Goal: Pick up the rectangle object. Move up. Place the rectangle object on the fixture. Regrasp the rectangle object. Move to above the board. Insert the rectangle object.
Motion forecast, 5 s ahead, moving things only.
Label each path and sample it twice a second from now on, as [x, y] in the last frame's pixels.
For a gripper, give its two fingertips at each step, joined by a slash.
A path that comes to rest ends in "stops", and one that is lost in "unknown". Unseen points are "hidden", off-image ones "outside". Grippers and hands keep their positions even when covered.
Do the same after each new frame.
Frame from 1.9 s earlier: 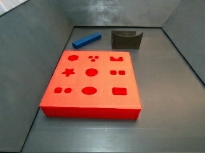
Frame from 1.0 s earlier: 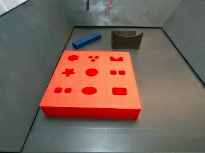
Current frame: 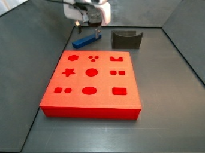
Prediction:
blue rectangular block: [87, 41] [86, 41] [86, 42] [86, 42] [87, 35] [86, 26] [85, 14] [86, 1] [94, 3] [102, 4] [112, 4]
gripper: [97, 38]/[81, 34] [91, 42]/[84, 41] [91, 43]/[85, 41] [92, 43]/[85, 41] [92, 37]/[85, 36] [92, 28]/[85, 27] [92, 16]/[84, 15] [91, 2]/[82, 1] [99, 4]/[89, 4] [108, 5]/[98, 6] [117, 6]/[107, 7]

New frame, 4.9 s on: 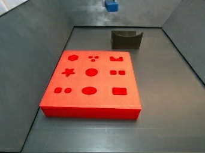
blue rectangular block: [111, 4] [119, 1] [122, 6] [126, 11] [129, 16] [128, 26] [128, 33] stops
gripper: [115, 6]/[105, 7] [123, 4]/[113, 5] [131, 4]/[121, 4] [136, 4]/[126, 5] [134, 20]/[124, 20] [132, 35]/[124, 35] [136, 36]/[120, 36] [141, 25]/[121, 25] [144, 11]/[122, 10] outside outside

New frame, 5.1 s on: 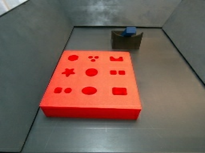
blue rectangular block: [128, 34] [128, 34] [128, 34] [128, 34] [128, 34] [128, 34] [128, 34] [128, 34] hidden [126, 11] [123, 2]
gripper: outside outside outside outside outside outside [141, 19]/[120, 18] [139, 32]/[119, 33] [133, 32]/[124, 32] [134, 17]/[124, 17] outside

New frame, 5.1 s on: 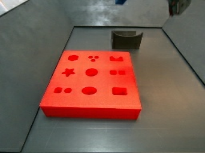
blue rectangular block: [122, 0] hidden hidden [96, 0] [95, 1] [111, 6] [126, 24] [128, 41] [126, 47] [124, 54] [125, 56]
gripper: outside outside outside outside outside outside [138, 15]/[118, 14] [141, 36]/[120, 34] [140, 43]/[119, 41] [137, 51]/[117, 48] [137, 54]/[117, 52]

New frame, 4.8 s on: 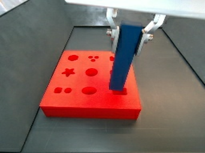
blue rectangular block: [124, 57] [127, 56] [131, 55] [129, 59] [129, 61] [129, 61] [125, 62] [122, 61] [122, 60] [124, 60] [125, 61]
gripper: [137, 54]/[116, 52] [140, 53]/[120, 51] [144, 52]/[125, 50] [142, 56]/[122, 54] [143, 56]/[124, 55] [142, 58]/[123, 57] [137, 58]/[118, 58] [133, 57]/[114, 57] [133, 56]/[115, 56] [136, 56]/[117, 56] [138, 57]/[119, 57]

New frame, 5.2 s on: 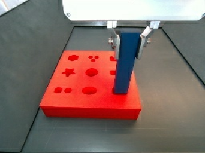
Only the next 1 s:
blue rectangular block: [126, 62] [123, 66] [117, 75]
red board with shaped holes: [92, 82] [91, 82] [88, 80]
gripper: [137, 57]/[119, 57] [134, 62]/[116, 62] [127, 73]/[110, 73]

